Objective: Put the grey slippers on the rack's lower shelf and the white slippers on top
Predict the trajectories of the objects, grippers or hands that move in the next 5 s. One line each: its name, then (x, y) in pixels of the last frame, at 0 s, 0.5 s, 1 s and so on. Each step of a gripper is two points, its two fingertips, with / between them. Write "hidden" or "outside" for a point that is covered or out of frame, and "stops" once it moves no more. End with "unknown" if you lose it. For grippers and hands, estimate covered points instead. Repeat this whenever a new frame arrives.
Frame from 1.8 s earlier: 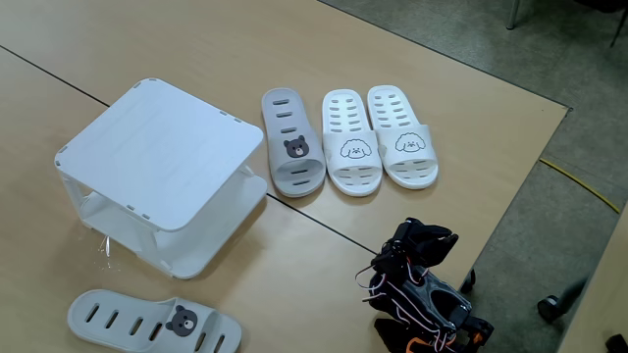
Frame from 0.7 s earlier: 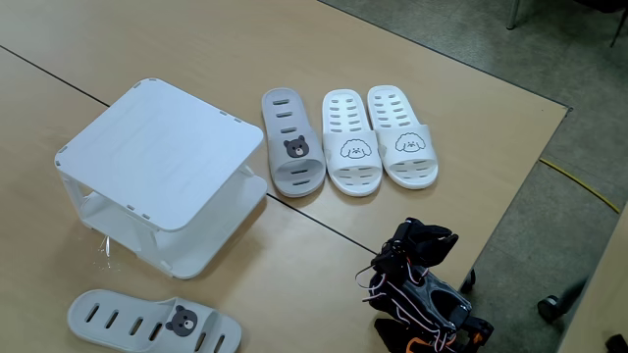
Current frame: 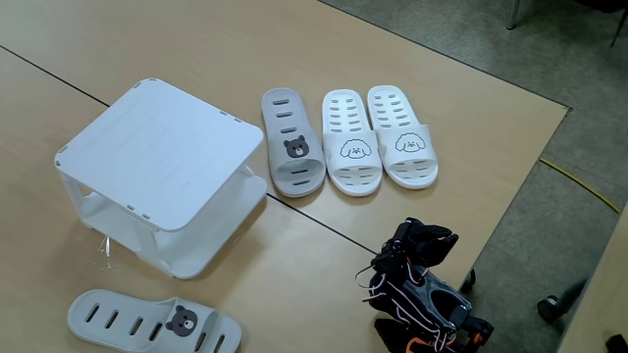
grey bear slipper: (154, 325) (154, 325) (154, 325) (154, 325) (154, 325) (153, 326) (161, 324) (203, 309) (239, 288) (237, 248) (203, 238)
gripper: (457, 230)/(457, 230) (367, 176)/(367, 176) (265, 239)/(265, 239) (250, 326)/(251, 329) (217, 329)/(220, 337) (182, 316)/(187, 326) (154, 321)/(158, 333) (187, 299)/(187, 300) (249, 259)/(249, 259) (256, 236)/(256, 237) (212, 227)/(212, 228)

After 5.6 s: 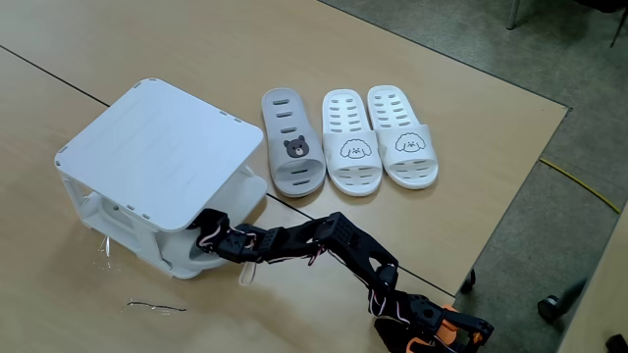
grey bear slipper: (162, 227) (150, 218) (152, 223) stops
grey bear slipper: (292, 143) (292, 143) (292, 143) (292, 143) (292, 143) (292, 143) (292, 143) (292, 143) (292, 142) (292, 139) (322, 141)
gripper: (169, 213)/(169, 213) (159, 201)/(159, 202) (165, 209)/(169, 224) (195, 213)/(200, 228) (252, 226)/(252, 226) (271, 246)/(271, 246) (314, 177)/(313, 182) (298, 150)/(296, 161) (294, 126)/(291, 137) (294, 119)/(294, 119) (326, 118)/(326, 118)

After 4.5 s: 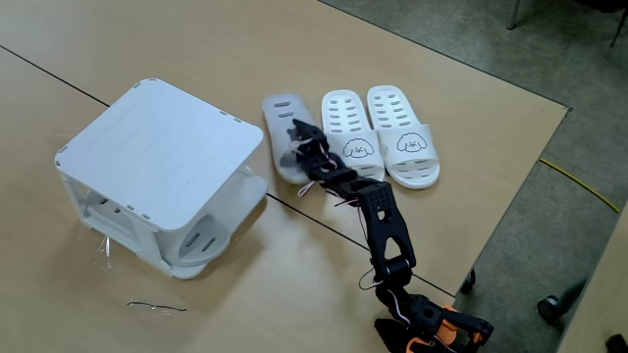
grey bear slipper: (292, 139) (322, 141) (328, 181) (300, 204) (271, 217) (237, 213) (202, 192) (190, 183) (191, 184) (194, 185) (196, 186)
gripper: (294, 119)/(294, 119) (326, 118)/(326, 118) (336, 162)/(336, 162) (307, 181)/(307, 181) (275, 212)/(275, 212) (247, 197)/(247, 198) (204, 180)/(204, 180) (197, 174)/(197, 174) (200, 170)/(200, 184) (229, 178)/(231, 195) (294, 191)/(294, 191)

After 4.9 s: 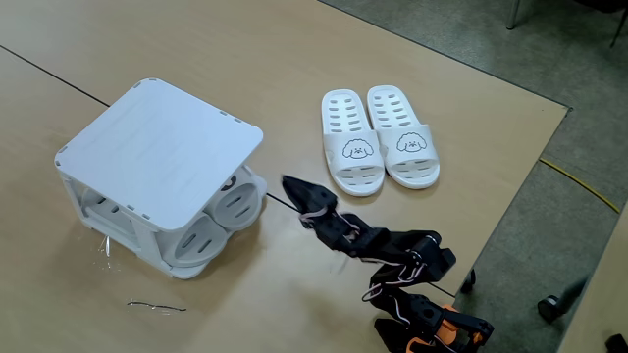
white puppy slipper: (352, 143) (352, 143) (352, 143) (352, 143) (351, 135) (324, 130) (289, 126) (255, 123) (193, 160) (159, 164) (137, 161)
gripper: (282, 178)/(282, 178) (342, 194)/(342, 194) (362, 168)/(359, 175) (353, 137)/(349, 147) (352, 124)/(352, 124) (375, 70)/(375, 71) (382, 77)/(381, 78) (278, 113)/(277, 114) (219, 147)/(219, 148) (151, 152)/(151, 153) (152, 141)/(152, 153)

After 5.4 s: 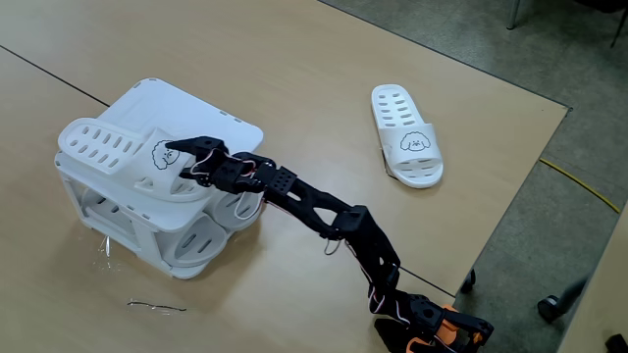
white puppy slipper: (406, 136) (406, 136) (406, 136) (406, 136) (406, 136) (406, 134) (405, 130) (402, 117) (408, 82) (379, 58) (296, 73)
gripper: (166, 147)/(170, 163) (226, 144)/(227, 160) (296, 135)/(296, 135) (313, 189)/(313, 189) (411, 181)/(411, 181) (423, 161)/(418, 169) (415, 134)/(410, 143) (409, 107)/(408, 107) (415, 65)/(414, 66) (410, 44)/(409, 45) (290, 64)/(290, 65)

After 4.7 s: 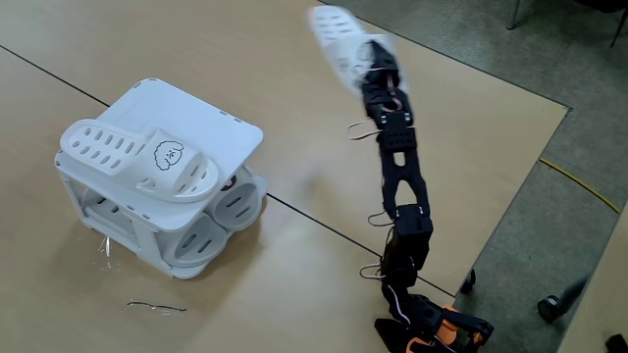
white puppy slipper: (357, 55) (255, 86) (198, 111) (185, 118) (180, 122) (197, 131) (192, 126) (183, 120) stops
gripper: (366, 44)/(366, 45) (257, 75)/(257, 75) (222, 88)/(222, 89) (201, 106)/(201, 107) (199, 120)/(201, 133) (230, 134)/(233, 148) (217, 125)/(220, 138) (206, 118)/(208, 131) (230, 114)/(231, 126) (300, 41)/(300, 41) (317, 151)/(317, 151)

